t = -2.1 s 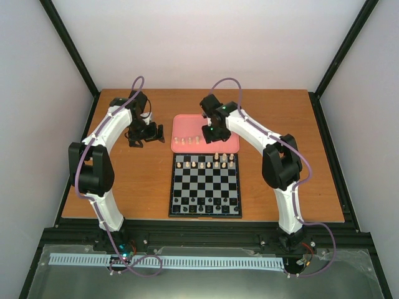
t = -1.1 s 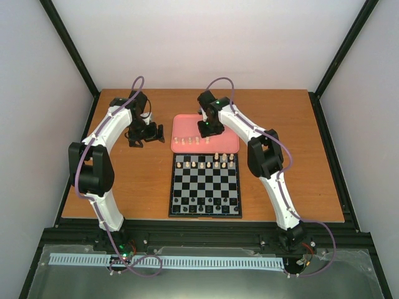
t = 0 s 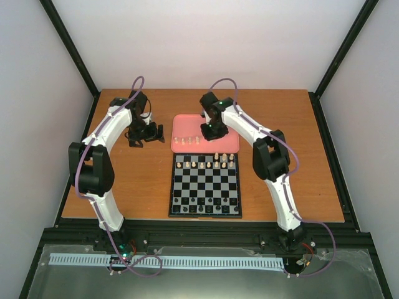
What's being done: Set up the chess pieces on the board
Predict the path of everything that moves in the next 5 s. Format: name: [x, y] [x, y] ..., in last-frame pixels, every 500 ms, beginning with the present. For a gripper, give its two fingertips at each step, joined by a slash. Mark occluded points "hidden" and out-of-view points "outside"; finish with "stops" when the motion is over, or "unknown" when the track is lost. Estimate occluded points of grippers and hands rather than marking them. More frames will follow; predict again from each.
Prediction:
tall cream chess piece: [208, 140] hidden hidden [209, 157] stops
robot's right gripper: [208, 140]/[211, 139] [206, 154]/[209, 153] [207, 157]/[210, 156] [207, 157]/[210, 156] [207, 157]/[210, 156] [206, 157]/[210, 156] [202, 152]/[209, 150] [196, 138]/[205, 135] [191, 134]/[201, 132] [195, 135]/[205, 133] [194, 139]/[202, 137]

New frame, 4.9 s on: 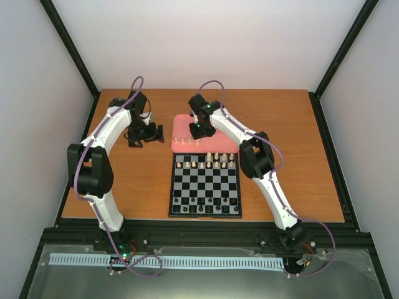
tall cream chess piece: [197, 141] [198, 142] [199, 142] hidden [203, 156] stops
robot's right gripper: [194, 138]/[202, 136] [195, 140]/[201, 139] [198, 142]/[200, 141] [194, 140]/[196, 139] [201, 156]/[203, 155] [199, 155]/[202, 154] [199, 157]/[202, 156] [199, 158]/[202, 156] [196, 156]/[202, 154] [192, 152]/[201, 148] [184, 138]/[194, 135]

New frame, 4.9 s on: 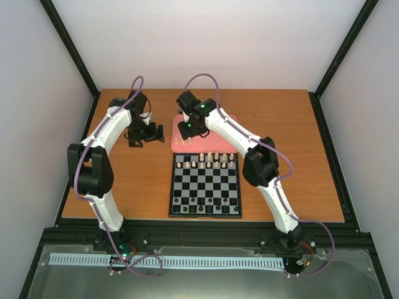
cream chess bishop: [190, 141] [190, 141] [190, 141] [191, 142] [192, 143] hidden [193, 156] stops
robot's right gripper: [183, 136]/[194, 133] [185, 139]/[195, 137] [187, 141]/[195, 138] [189, 139]/[193, 138] [191, 139]/[194, 139] [188, 152]/[191, 151] [190, 153]/[193, 152] [191, 154]/[193, 153] [190, 155]/[194, 153] [187, 153]/[196, 149] [182, 138]/[192, 135]

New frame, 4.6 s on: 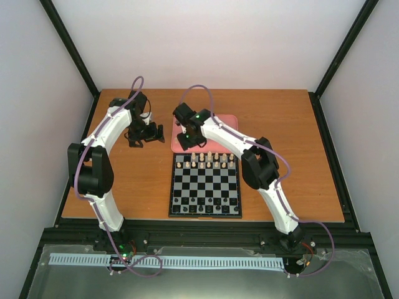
robot's right gripper: [184, 147]/[194, 142] [183, 140]/[192, 137] [179, 140]/[188, 137] [179, 139]/[187, 137] [179, 137]/[187, 135] [182, 135]/[185, 134] [185, 137]/[188, 136] [184, 146]/[187, 145] [185, 153]/[188, 152] [185, 157]/[188, 156] [184, 158]/[189, 156]

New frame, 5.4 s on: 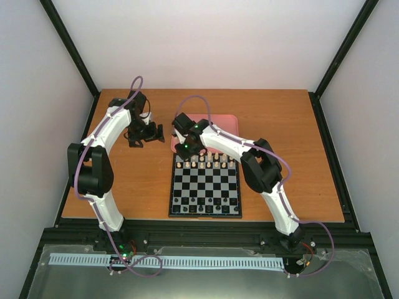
cream chess rook: [176, 140] [176, 140] [176, 140] hidden hidden hidden hidden hidden [178, 157] stops
robot's left gripper: [143, 146]/[164, 141] [143, 146]/[163, 141] [136, 145]/[156, 137] stops
robot's right gripper: [181, 157]/[187, 154] [171, 137]/[180, 133] [174, 139]/[183, 136] [171, 139]/[178, 136] [175, 139]/[179, 138] [178, 138]/[180, 137] [173, 147]/[175, 146] [176, 154]/[177, 153] stops

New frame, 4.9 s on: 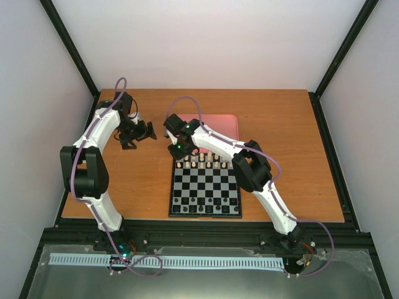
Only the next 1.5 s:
robot's left gripper: [137, 147]/[156, 138] [137, 147]/[156, 138] [136, 146]/[156, 136] [133, 138]/[153, 129]
robot's right gripper: [176, 157]/[180, 154] [172, 150]/[181, 144] [192, 129]/[212, 123] [236, 119]/[259, 120]

